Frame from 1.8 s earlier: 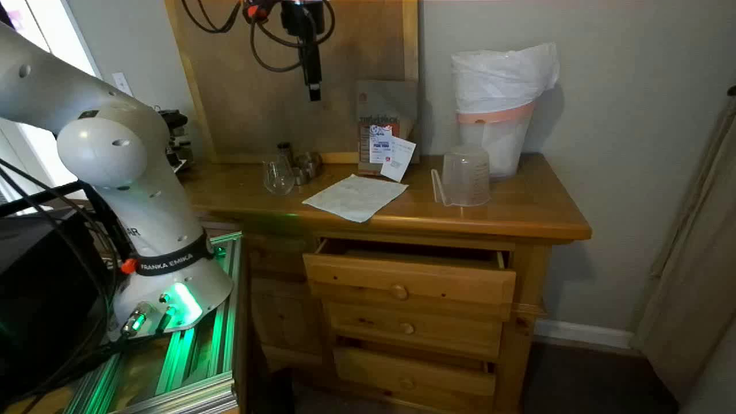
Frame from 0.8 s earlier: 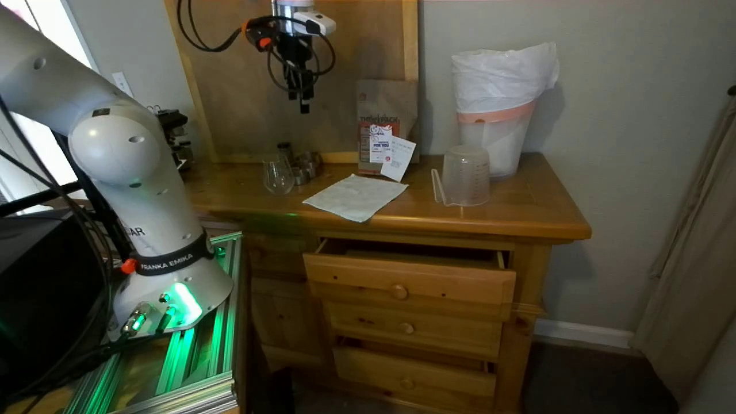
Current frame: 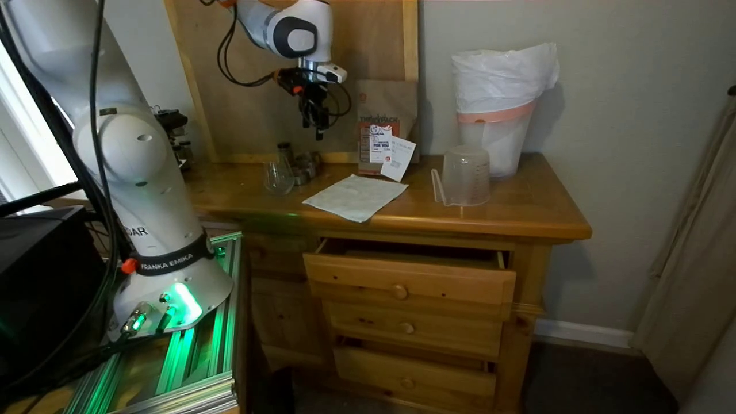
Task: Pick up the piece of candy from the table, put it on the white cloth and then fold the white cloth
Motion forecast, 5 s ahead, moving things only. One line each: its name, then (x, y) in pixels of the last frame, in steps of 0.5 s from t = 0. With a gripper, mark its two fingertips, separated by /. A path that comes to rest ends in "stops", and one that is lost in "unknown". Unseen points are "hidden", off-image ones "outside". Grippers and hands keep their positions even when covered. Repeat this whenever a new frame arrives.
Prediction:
gripper: (320, 140)/(307, 129) (329, 152)/(317, 142) (334, 164)/(321, 156) (332, 170)/(324, 165) (327, 172)/(325, 171) (331, 172)/(328, 169) (333, 175)/(325, 169) (331, 177)/(326, 173) (331, 176)/(327, 174) (333, 176)/(330, 174) (340, 175)/(339, 174)

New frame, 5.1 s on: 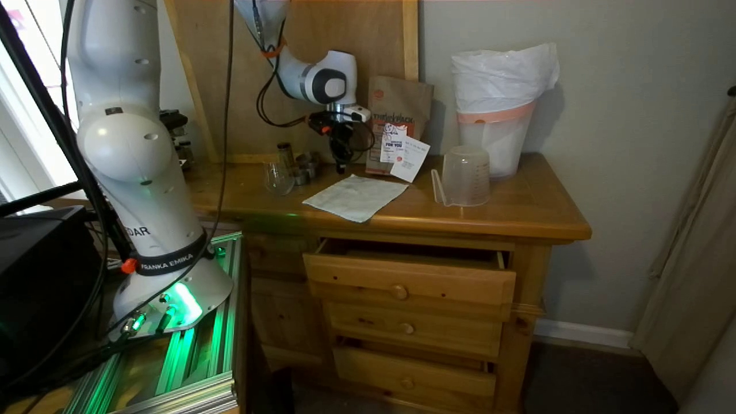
small red wrapped candy: (339, 170) (346, 162) (347, 163) (348, 170) (349, 177) (347, 188) (346, 195) (348, 193) (349, 190) stops
gripper: (342, 174)/(341, 173) (348, 165)/(347, 165) (349, 167)/(348, 166) (350, 176)/(349, 175) (350, 182)/(348, 177) (348, 190)/(344, 182) (344, 202)/(341, 191) (345, 203)/(343, 192) (343, 200)/(346, 187) (345, 200)/(351, 186) (349, 198)/(357, 184)

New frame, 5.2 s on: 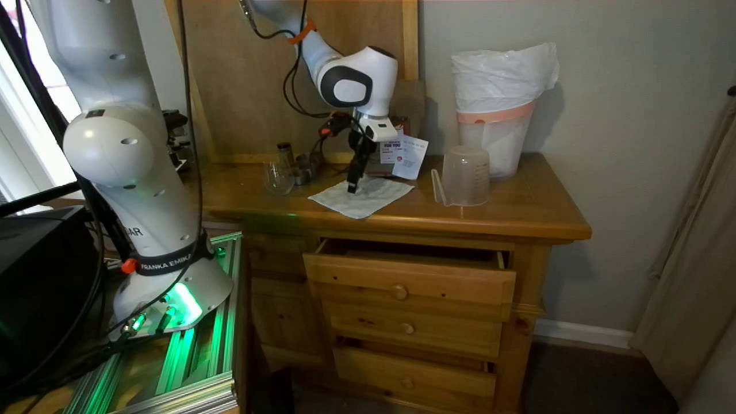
gripper: (352, 192)/(360, 179) (359, 175)/(364, 161) (355, 152)/(353, 140) (346, 148)/(342, 139) (347, 159)/(344, 152) (354, 168)/(350, 162) (363, 173)/(359, 167) (365, 174)/(363, 170) stops

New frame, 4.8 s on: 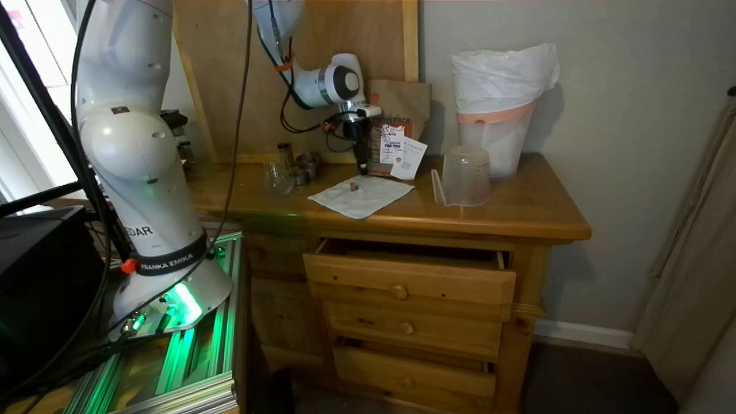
gripper: (365, 175)/(362, 170) (365, 177)/(363, 174) (364, 176)/(364, 176) (366, 174)/(366, 173) (370, 163)/(370, 163) (366, 166)/(366, 166) (362, 169)/(362, 169) (355, 176)/(355, 176) (350, 185)/(350, 184) (349, 194)/(349, 193) (349, 197)/(349, 197)

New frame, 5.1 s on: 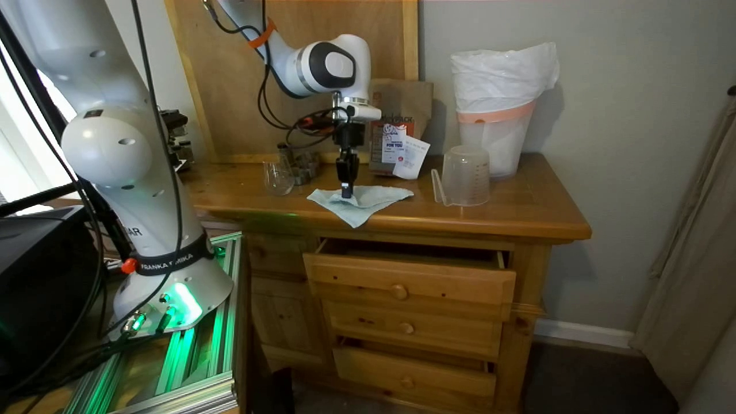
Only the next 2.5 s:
gripper: (348, 198)/(350, 197) (349, 194)/(355, 192) (353, 182)/(362, 179) (354, 174)/(364, 170) (353, 145)/(358, 138) (347, 122)/(351, 116)

